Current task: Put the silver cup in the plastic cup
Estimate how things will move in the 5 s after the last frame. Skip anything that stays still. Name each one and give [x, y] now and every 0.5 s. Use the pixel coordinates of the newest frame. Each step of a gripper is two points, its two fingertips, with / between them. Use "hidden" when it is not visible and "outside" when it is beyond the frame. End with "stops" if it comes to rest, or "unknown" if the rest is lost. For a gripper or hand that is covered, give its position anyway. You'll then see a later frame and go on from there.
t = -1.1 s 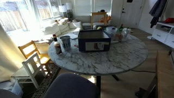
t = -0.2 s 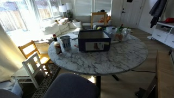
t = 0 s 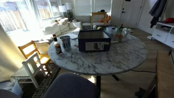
silver cup: [66, 43] [66, 43] [66, 43] [66, 43] [66, 43] [66, 43] [66, 43] [65, 41] [65, 34] [70, 24] [80, 15]
gripper: outside/[127, 2] [111, 2]/[104, 1] [93, 16]/[84, 14] [83, 25]/[73, 24] [78, 32]/[69, 31] [75, 35]/[66, 34] [72, 39]/[65, 38] [70, 39]/[68, 39] [69, 29]/[69, 29] [75, 18]/[74, 18] [86, 9]/[85, 9]

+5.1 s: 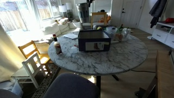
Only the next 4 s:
silver cup: [83, 13] [100, 9] [118, 8] [115, 14] [113, 21] [111, 26] [111, 29] [111, 31] [111, 33]
gripper: [89, 7]/[89, 7] [109, 3]/[109, 3] [124, 5]/[124, 4] [123, 12]/[122, 12] [118, 18]/[118, 17] [117, 24]/[116, 24] [115, 26]/[115, 26] [115, 24]/[110, 22] [122, 15]/[111, 13]

